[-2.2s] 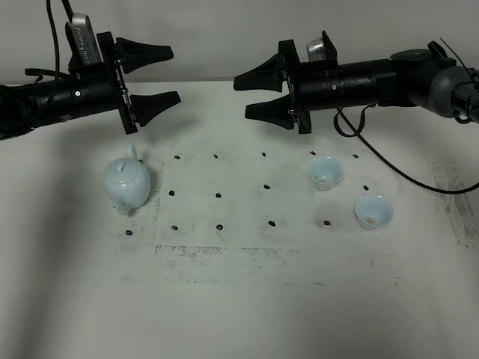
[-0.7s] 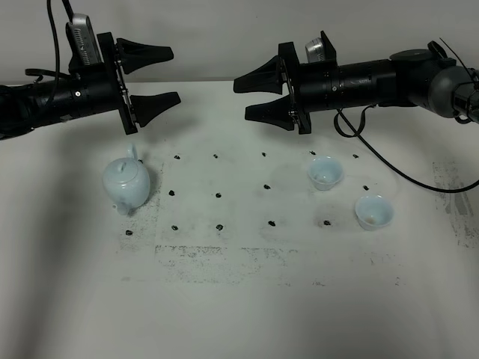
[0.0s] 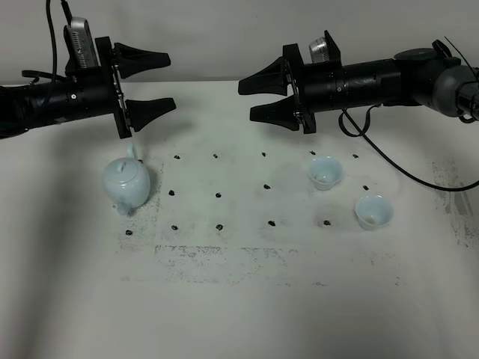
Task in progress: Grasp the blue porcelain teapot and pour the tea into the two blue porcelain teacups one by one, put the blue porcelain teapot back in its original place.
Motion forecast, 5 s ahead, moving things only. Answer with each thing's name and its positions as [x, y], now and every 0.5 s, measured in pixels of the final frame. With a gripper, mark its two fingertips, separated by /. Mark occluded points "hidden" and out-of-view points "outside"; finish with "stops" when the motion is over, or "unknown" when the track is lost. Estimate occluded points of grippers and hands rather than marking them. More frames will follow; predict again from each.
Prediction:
left gripper: [169, 59]/[175, 103] [129, 15]/[129, 59] [79, 1]/[61, 36] [78, 24]/[54, 57] [76, 40]/[49, 71] [77, 39]/[49, 68] [77, 37]/[50, 65] [77, 37]/[50, 65] [78, 38]/[50, 65] [83, 44]/[53, 69] [95, 52]/[65, 73]
right gripper: [239, 87]/[250, 114] [252, 88]/[269, 109] [279, 87]/[304, 100] [344, 106]/[353, 133] [388, 118]/[387, 156] outside outside outside outside outside outside

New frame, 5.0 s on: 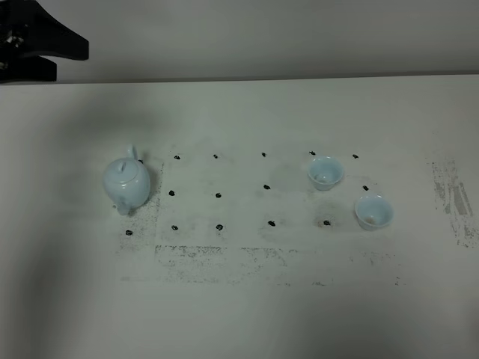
left gripper: [88, 49]/[56, 72] [167, 78]/[164, 92] [195, 91]/[175, 122] [196, 121]/[172, 150] [186, 139]/[160, 159] [177, 141]/[152, 158] [166, 139]/[142, 157] [153, 137]/[130, 157] [147, 139]/[126, 159] [126, 132]/[106, 155] [100, 121]/[80, 148]

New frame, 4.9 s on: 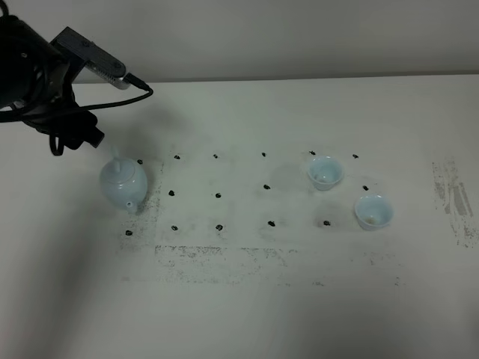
left gripper: [94, 120]/[74, 147] [119, 127]/[101, 154] [130, 128]/[112, 155] [130, 127]/[112, 154] [132, 135]/[114, 160] [125, 143]/[107, 169] [119, 140]/[103, 167] [102, 124]/[88, 154] [104, 129]/[90, 160] [107, 137]/[93, 167] [102, 146]/[88, 176]

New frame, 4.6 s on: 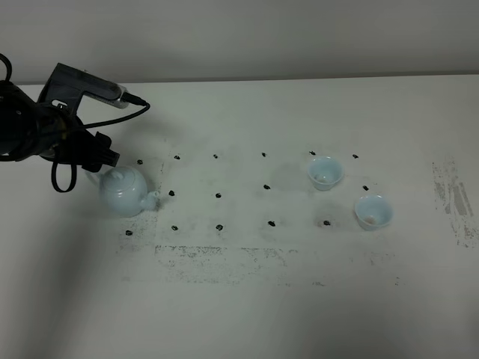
left gripper: [109, 140]/[94, 170] [100, 149]/[86, 178] [91, 158]/[79, 187] [82, 162]/[70, 192] [73, 162]/[62, 195] [76, 162]/[65, 196] [87, 164]/[76, 197] [89, 172]/[77, 204] [81, 178]/[71, 211] [83, 188]/[74, 220] [70, 205]/[54, 238]

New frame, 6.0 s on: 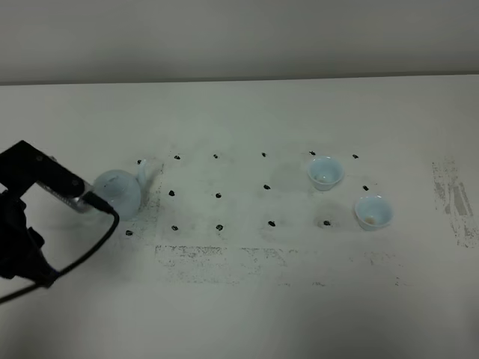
left gripper: [40, 240]/[10, 276] [62, 226]/[36, 257] [83, 211]/[62, 239] [100, 201]/[78, 225] [108, 197]/[82, 222] [111, 195]/[85, 221] [112, 195]/[87, 221] [113, 196]/[88, 222] [114, 197]/[88, 223] stops

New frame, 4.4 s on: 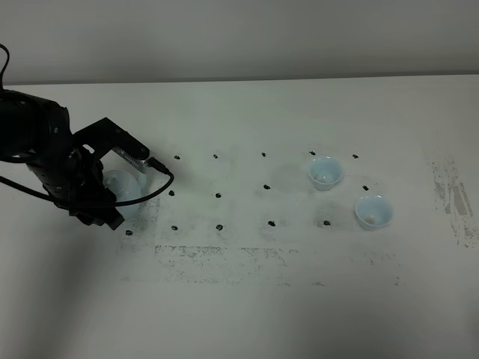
blue porcelain teapot: [117, 194] [117, 194] [118, 194] [118, 194] [118, 194] [120, 189] [121, 184] [123, 175] [137, 144] [191, 138] [245, 132]
left gripper: [114, 197]/[88, 223] [113, 200]/[88, 225] [111, 202]/[90, 224] [105, 208]/[95, 220] [101, 211]/[98, 215] [102, 206]/[99, 209] [104, 200]/[101, 203] [105, 190]/[102, 194] [116, 158]/[113, 162] [165, 148]/[164, 152] [215, 138]/[216, 143]

